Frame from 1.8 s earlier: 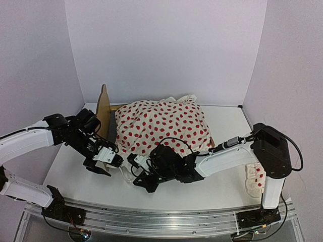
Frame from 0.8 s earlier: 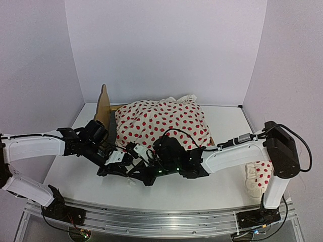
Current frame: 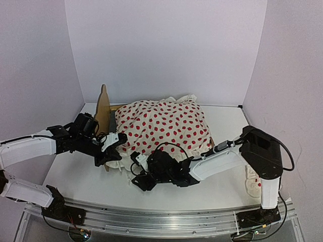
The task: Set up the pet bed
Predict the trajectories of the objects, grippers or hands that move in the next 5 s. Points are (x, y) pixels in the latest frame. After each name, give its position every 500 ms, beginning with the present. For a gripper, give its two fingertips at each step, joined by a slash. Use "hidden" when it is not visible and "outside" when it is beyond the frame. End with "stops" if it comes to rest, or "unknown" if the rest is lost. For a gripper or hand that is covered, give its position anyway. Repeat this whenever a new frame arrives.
robot's left gripper: (120, 158)/(121, 158) (117, 155)/(117, 155) (124, 159)/(125, 160) (128, 165)/(127, 166) (139, 164)/(139, 169) (132, 158)/(132, 173) (122, 168)/(118, 182) (125, 179)/(117, 189) (127, 180)/(121, 188) (124, 179)/(124, 189) (125, 179)/(126, 185)
robot's right gripper: (132, 182)/(141, 174) (129, 182)/(131, 180) (129, 189)/(129, 189) (135, 183)/(136, 183) (131, 185)/(132, 185) (130, 184)/(130, 184) (138, 179)/(138, 179) (141, 185)/(141, 185) stops

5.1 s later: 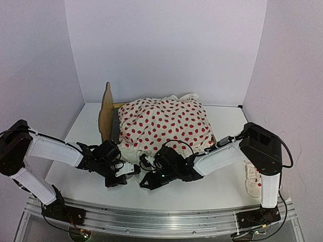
robot's left gripper: (125, 180)/(126, 184) (120, 173)/(120, 173) (114, 173)/(114, 173) (113, 175)/(113, 175) (113, 175)/(113, 175) (120, 164)/(120, 164) (125, 163)/(125, 163) (130, 164)/(130, 165) (130, 169)/(130, 169) stops
robot's right gripper: (141, 186)/(141, 185) (136, 183)/(141, 181) (127, 167)/(130, 166) (122, 164)/(125, 163) (123, 163)/(123, 162) (125, 167)/(126, 167) (130, 171)/(130, 170) (128, 173)/(131, 172) (137, 174)/(143, 173) (138, 171)/(140, 171) (139, 168)/(141, 167)

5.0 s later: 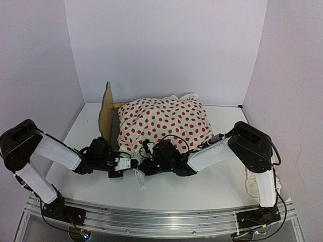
robot's left gripper: (131, 167)/(131, 168) (131, 167)/(131, 168) (131, 167)/(131, 167) (131, 166)/(131, 166) (131, 167)/(131, 167) (131, 169)/(131, 169) (133, 168)/(133, 168) (134, 168)/(134, 169) (132, 165)/(132, 166) (131, 167)/(131, 168) (132, 159)/(132, 159)
robot's right gripper: (139, 168)/(141, 167) (133, 167)/(135, 167) (132, 167)/(134, 166) (132, 167)/(134, 167) (132, 169)/(136, 168) (135, 171)/(138, 170) (135, 172)/(138, 170) (135, 172)/(139, 170) (133, 168)/(137, 166) (130, 166)/(134, 164) (132, 177)/(136, 175)

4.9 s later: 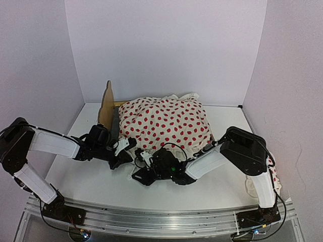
robot's left gripper: (132, 160)/(132, 160) (131, 158)/(131, 159) (131, 157)/(131, 157) (129, 155)/(129, 156) (128, 155)/(128, 155) (127, 155)/(127, 155) (127, 157)/(127, 157) (128, 161)/(128, 162) (131, 159)/(131, 159) stops
robot's right gripper: (133, 176)/(137, 174) (138, 169)/(142, 167) (134, 155)/(137, 153) (132, 156)/(135, 154) (129, 156)/(132, 154) (132, 159)/(133, 158) (133, 159)/(133, 159) (133, 160)/(134, 160) (130, 163)/(131, 163) (131, 171)/(136, 169) (140, 168)/(145, 166)

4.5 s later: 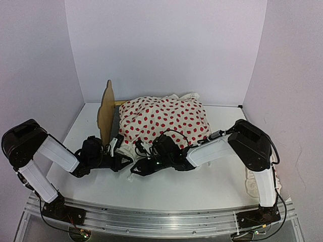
robot's left gripper: (132, 160)/(132, 160) (130, 158)/(131, 158) (130, 158)/(130, 158) (130, 158)/(130, 158) (130, 158)/(130, 158) (130, 158)/(130, 158) (130, 158)/(130, 158) (128, 158)/(132, 159) (121, 168)/(127, 169) (128, 169)/(135, 172) (126, 170)/(126, 170)
robot's right gripper: (131, 171)/(137, 169) (141, 167)/(146, 166) (141, 163)/(143, 162) (133, 164)/(135, 163) (132, 162)/(134, 161) (131, 161)/(134, 160) (130, 164)/(133, 163) (133, 163)/(133, 163) (133, 163)/(134, 163) (130, 160)/(130, 160) (128, 159)/(128, 159)

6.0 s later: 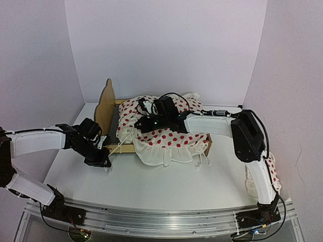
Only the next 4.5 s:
wooden pet bed frame: (152, 125) (144, 121) (139, 121) (135, 123) stops
large strawberry-print ruffled cushion: (164, 128) (156, 126) (152, 126) (148, 128) (145, 129) (145, 129) (145, 129) (144, 129) (141, 129) (140, 129)
robot's left gripper: (109, 166)/(109, 166) (105, 161)/(105, 161) (101, 157)/(101, 157) (95, 156)/(96, 156) (81, 157)/(88, 153) (85, 120)/(92, 125) (98, 123)/(100, 133) (96, 129)/(97, 129) (84, 145)/(84, 146) (85, 137)/(82, 150)
robot's right gripper: (135, 126)/(136, 126) (131, 124)/(131, 124) (131, 123)/(131, 123) (115, 132)/(115, 131) (103, 172)/(106, 168) (144, 129)/(152, 128) (167, 138)/(177, 138) (177, 140)/(177, 140) (176, 133)/(177, 133) (174, 129)/(185, 129)

